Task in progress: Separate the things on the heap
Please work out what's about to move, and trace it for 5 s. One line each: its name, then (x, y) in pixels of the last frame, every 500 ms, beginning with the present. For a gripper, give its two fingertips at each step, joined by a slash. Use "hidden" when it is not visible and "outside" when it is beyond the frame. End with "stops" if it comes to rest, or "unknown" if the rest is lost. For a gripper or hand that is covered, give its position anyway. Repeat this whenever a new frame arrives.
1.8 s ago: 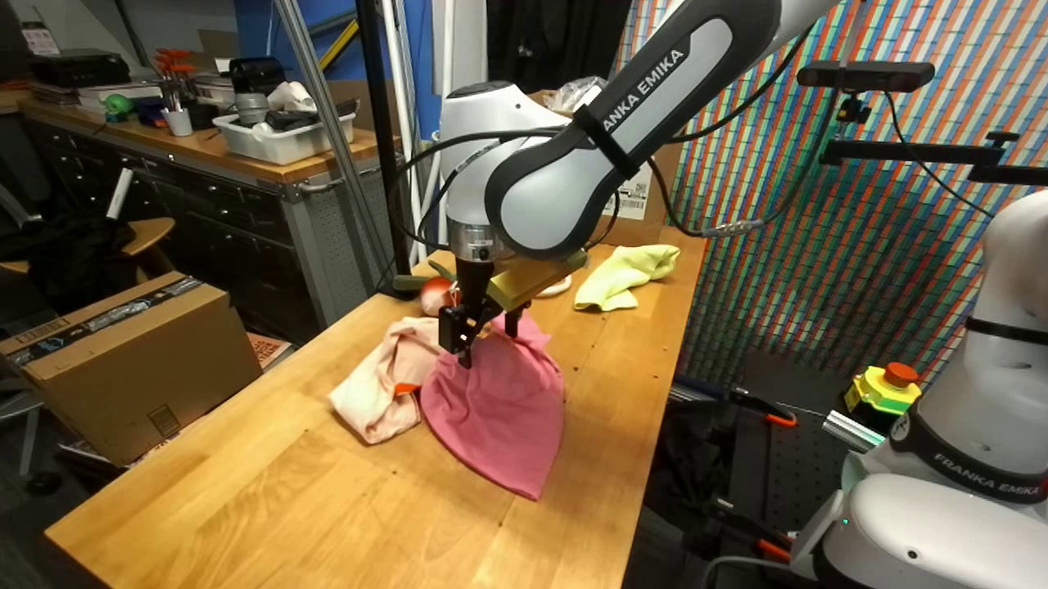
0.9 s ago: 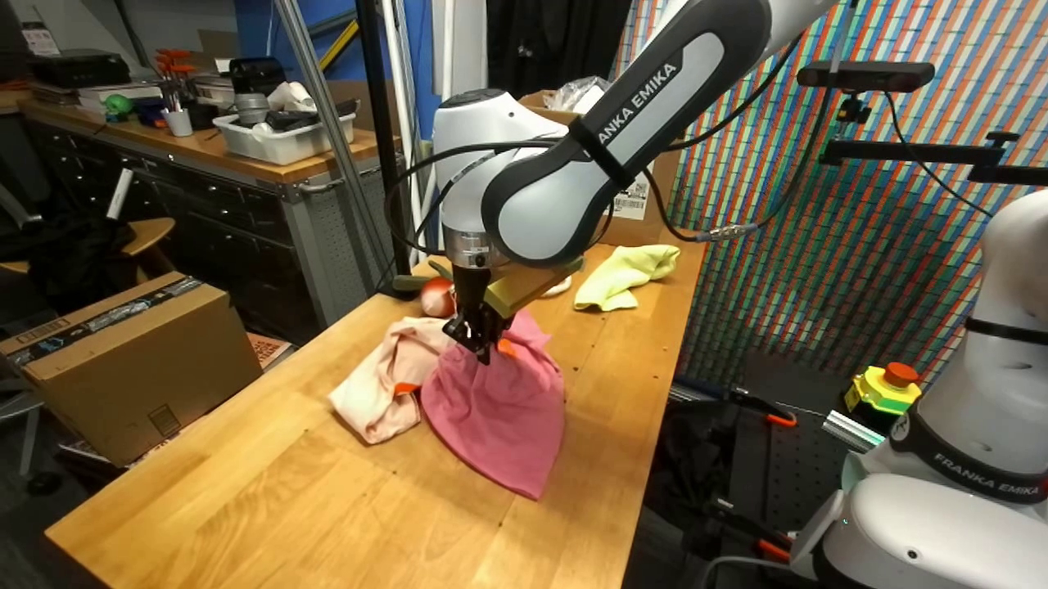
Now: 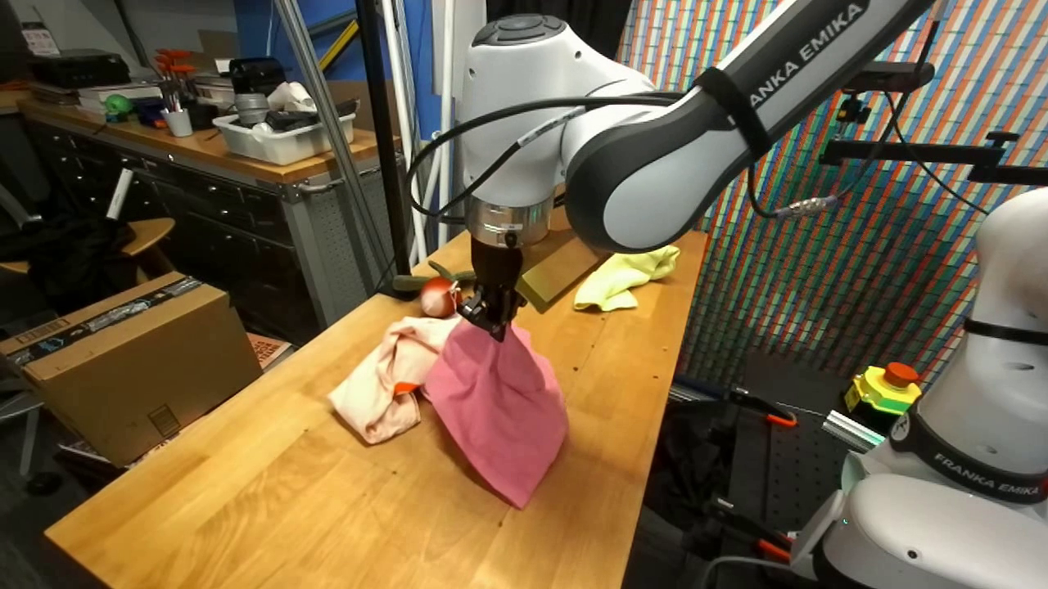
pink cloth: (498, 409) (509, 447) (532, 496) (514, 508) (495, 520) (485, 531) (469, 537) (457, 538) stops
gripper: (500, 332)/(497, 334) (508, 363)/(505, 367) (527, 417)/(524, 420) (524, 445)/(522, 448) (490, 462)/(490, 465) (485, 491)/(485, 495) (465, 502)/(465, 506) (462, 495)/(458, 516) (463, 426)/(438, 467) (458, 365)/(421, 399) (464, 321)/(420, 349)

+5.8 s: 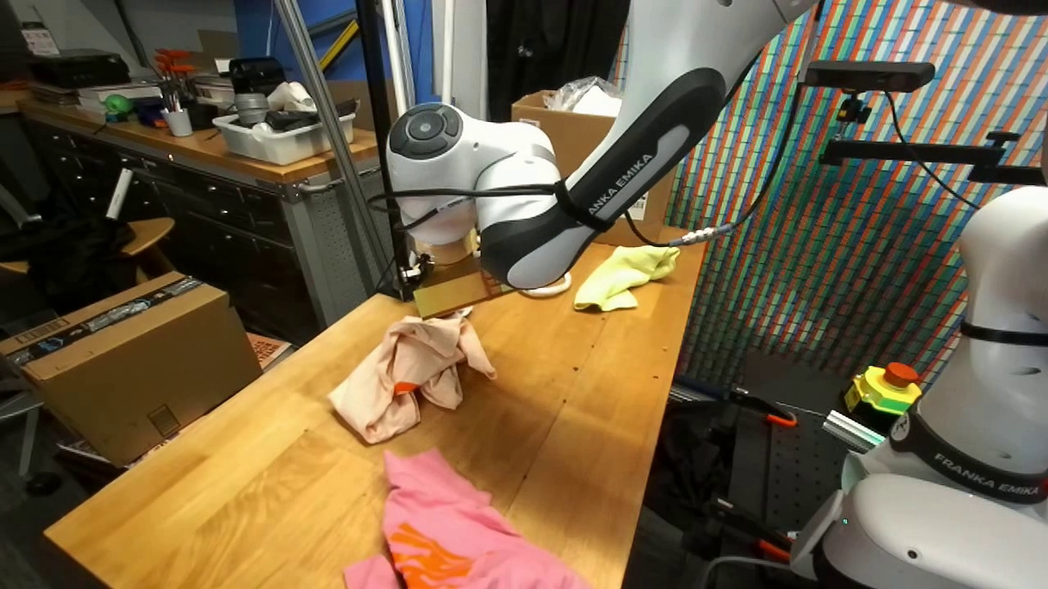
gripper: (476, 285)/(425, 301) (474, 288)/(425, 303) (474, 281)/(426, 294) (473, 271)/(428, 287) (459, 262)/(416, 280) (446, 264)/(404, 280) (443, 271)/(402, 288) (449, 273)/(409, 291) (450, 277)/(411, 295) (446, 285)/(423, 296) (438, 290)/(433, 292)

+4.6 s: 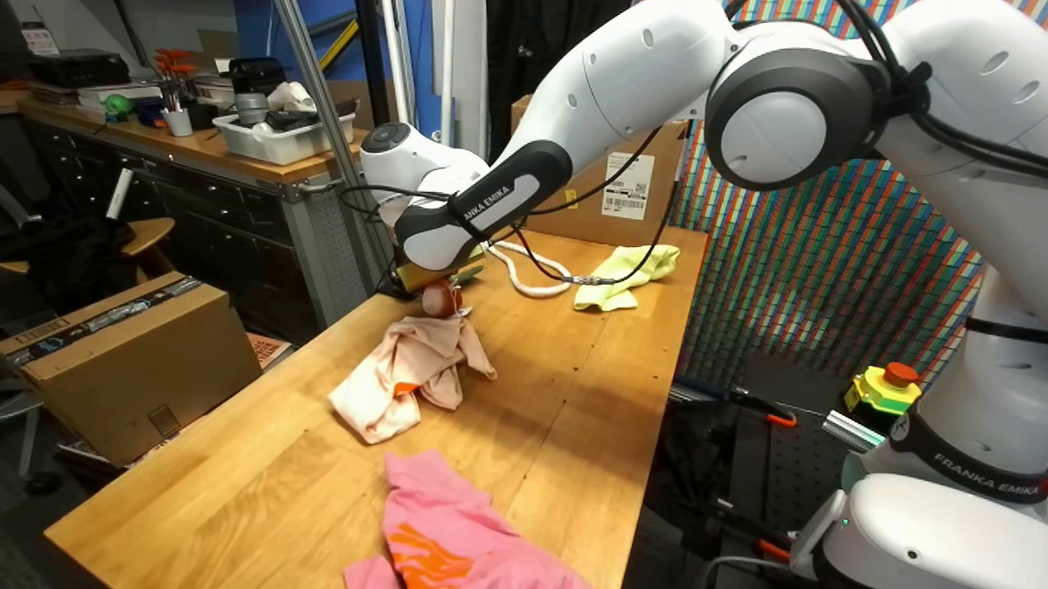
red plush radish with green leaves: (436, 291) (435, 288) (435, 281) (442, 271) (469, 268) (503, 276) (532, 293) (559, 310) (568, 324) (576, 339) (585, 357)
gripper: (445, 287)/(426, 296) (438, 290)/(433, 292) (437, 278)/(432, 279) (442, 261)/(438, 262) (464, 256)/(460, 258) (503, 266)/(498, 268) (527, 278)/(522, 281) (553, 304)/(549, 307) (561, 319)/(557, 323) (566, 332)/(563, 336) (575, 327)/(560, 346)

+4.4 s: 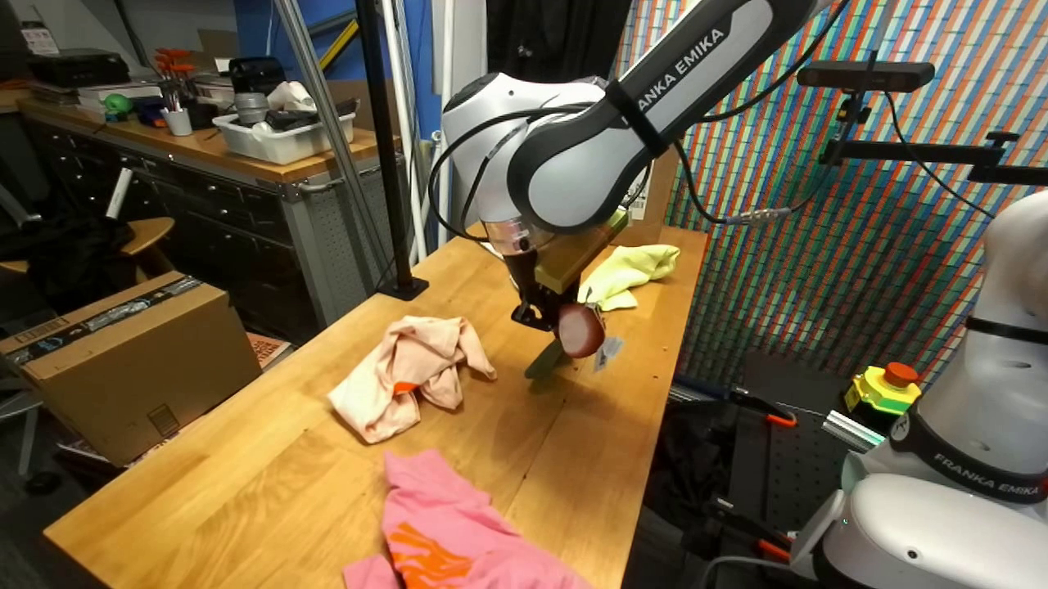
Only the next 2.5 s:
red plush radish with green leaves: (575, 335) (583, 354) (592, 372) stops
gripper: (565, 330)/(562, 335) (573, 330)/(562, 344) (580, 315)/(552, 351) (595, 286)/(567, 325) (630, 239)/(608, 275) (645, 218)/(623, 247)

